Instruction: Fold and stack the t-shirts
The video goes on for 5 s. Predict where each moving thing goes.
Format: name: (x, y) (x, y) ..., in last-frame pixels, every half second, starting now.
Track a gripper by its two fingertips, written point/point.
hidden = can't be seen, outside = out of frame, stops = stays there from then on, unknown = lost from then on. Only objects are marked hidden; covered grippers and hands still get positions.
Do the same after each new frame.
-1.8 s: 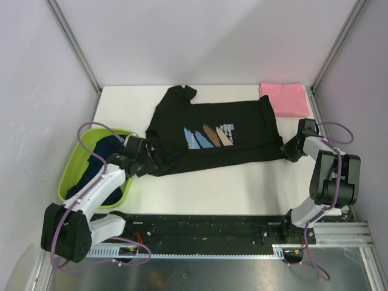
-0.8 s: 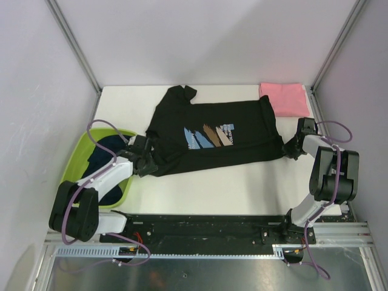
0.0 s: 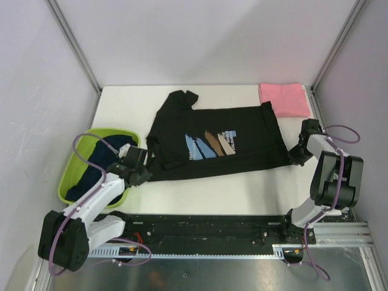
black printed t-shirt: (215, 139) (219, 154) (219, 157) stops
robot's left gripper: (146, 178)/(146, 178) (146, 193)/(146, 193) (141, 198)/(152, 188) (147, 181)/(154, 177) (141, 169)/(149, 164) (137, 162)/(145, 157) (137, 161)/(145, 156) (139, 162)/(147, 157) (145, 159)/(152, 155) (146, 168)/(154, 163) (139, 162)/(147, 156)
robot's right gripper: (292, 163)/(293, 163) (301, 185)/(301, 186) (298, 181)/(305, 191) (274, 154)/(282, 161) (198, 174)/(207, 172) (163, 182)/(171, 178) (165, 186)/(172, 181) (170, 182)/(170, 182) (178, 175)/(178, 175) (178, 162)/(179, 161) (167, 180)/(172, 177)

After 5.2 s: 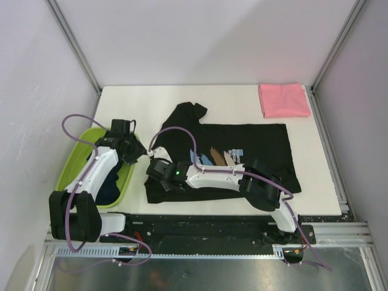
robot's left gripper: (137, 160)/(145, 154) (137, 157)/(145, 151) (138, 157)/(145, 151) (142, 163)/(149, 158) (153, 168)/(159, 164) (155, 170)/(161, 167) (157, 163)/(162, 161) (161, 156)/(161, 156) (162, 152)/(162, 152) (164, 141)/(164, 141) (158, 150)/(166, 146)
robot's right gripper: (168, 183)/(172, 180) (166, 187)/(171, 183) (170, 186)/(171, 185) (175, 171)/(175, 171) (181, 150)/(181, 150) (182, 150)/(182, 150) (185, 154)/(185, 154) (189, 156)/(189, 156) (192, 151)/(192, 151) (193, 150)/(193, 150) (192, 145)/(202, 145)

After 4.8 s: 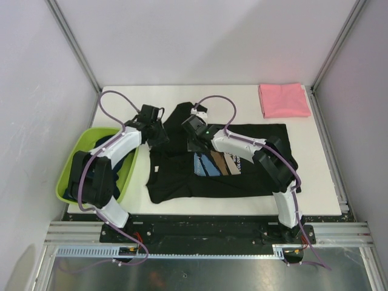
robot's left gripper: (160, 144)/(167, 141) (157, 163)/(161, 161) (179, 169)/(184, 168) (172, 178)/(178, 177) (164, 183)/(167, 181) (160, 182)/(163, 180) (155, 182)/(158, 180) (153, 182)/(156, 180) (150, 182)/(157, 179) (155, 155)/(161, 152) (154, 152)/(159, 150)
robot's right gripper: (191, 148)/(197, 148) (213, 138)/(223, 139) (257, 159)/(265, 163) (270, 171)/(275, 175) (271, 173)/(272, 173) (276, 173)/(276, 173) (277, 169)/(282, 174) (286, 172)/(289, 174) (286, 159)/(289, 161) (237, 148)/(241, 150) (199, 147)/(204, 147)

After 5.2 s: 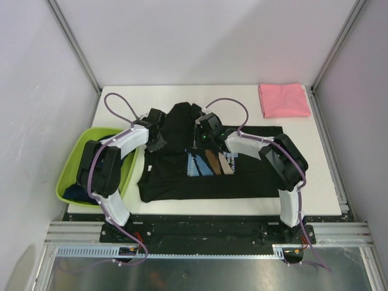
robot's right gripper: (191, 146)/(196, 146) (185, 149)/(191, 149) (180, 152)/(187, 152) (185, 153)/(187, 153) (190, 152)/(190, 152) (191, 149)/(192, 149) (183, 154)/(190, 153) (183, 154)/(190, 153) (184, 156)/(190, 155) (189, 155)/(189, 155) (192, 150)/(192, 150)

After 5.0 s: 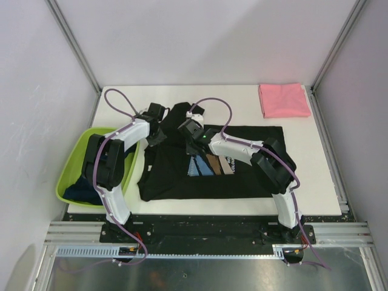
robot's left gripper: (158, 144)/(158, 144) (158, 129)/(169, 125) (173, 100)/(183, 98) (175, 103)/(183, 101) (179, 104)/(185, 103) (182, 105)/(182, 105) (180, 101)/(180, 101) (180, 99)/(180, 99) stops
robot's right gripper: (192, 150)/(192, 150) (202, 135)/(212, 136) (226, 125)/(235, 128) (236, 124)/(245, 127) (242, 123)/(251, 126) (248, 122)/(257, 126) (266, 121)/(273, 125) (279, 129)/(283, 132) (281, 123)/(285, 126) (282, 118)/(286, 120) (279, 125)/(283, 127)

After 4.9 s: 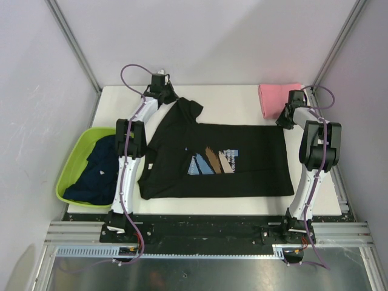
black printed t-shirt: (213, 157) (213, 157) (213, 155) (213, 155) (214, 162) (215, 166) stops
robot's left gripper: (178, 98)/(178, 98) (179, 98)/(179, 98) (177, 90)/(177, 90) (174, 95)/(174, 95) (164, 120)/(164, 120) (158, 141)/(158, 141) (156, 145)/(156, 145) (156, 153)/(156, 153) stops
robot's right gripper: (279, 125)/(283, 127) (282, 126)/(282, 126) (283, 126)/(283, 126) (287, 122)/(287, 122) (289, 140)/(289, 140) (291, 150)/(291, 150) (291, 155)/(291, 155) (289, 157)/(294, 160) (285, 157)/(290, 161) (282, 162)/(288, 166) (283, 164)/(288, 167)

